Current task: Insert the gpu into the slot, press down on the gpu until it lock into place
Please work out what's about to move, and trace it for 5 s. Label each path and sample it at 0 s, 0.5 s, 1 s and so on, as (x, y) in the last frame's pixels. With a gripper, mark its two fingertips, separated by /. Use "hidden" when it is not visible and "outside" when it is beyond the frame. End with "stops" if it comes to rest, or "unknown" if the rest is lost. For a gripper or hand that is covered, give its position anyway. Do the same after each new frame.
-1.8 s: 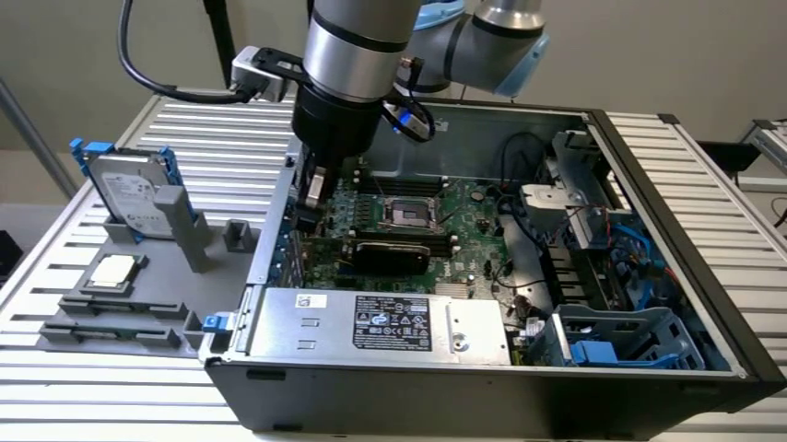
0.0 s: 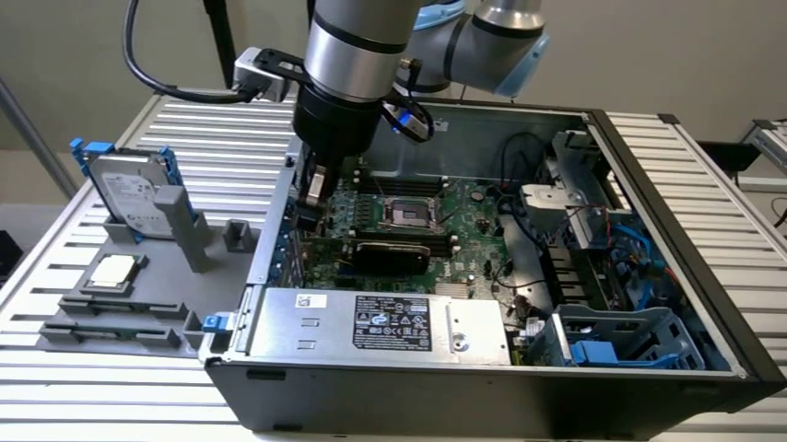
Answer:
gripper: (308, 224)/(308, 224) (308, 224)/(308, 225) (307, 222)/(307, 222) (307, 220)/(307, 220) (307, 219)/(307, 219) (306, 218)/(306, 218) (306, 218)/(305, 218) (304, 220)/(304, 220) (305, 219)/(305, 219) (314, 216)/(314, 217) (326, 219)/(326, 219)

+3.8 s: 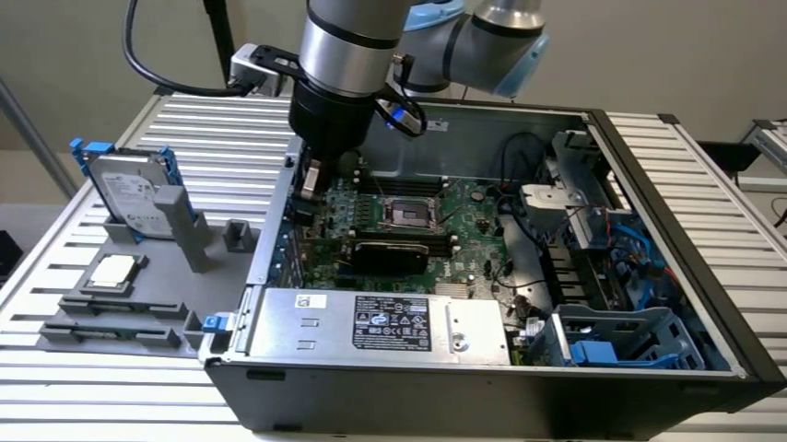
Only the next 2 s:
gripper: (304, 220)/(304, 220) (310, 217)/(310, 217) (320, 218)/(320, 218) (334, 220)/(334, 221) (345, 222)/(345, 222)

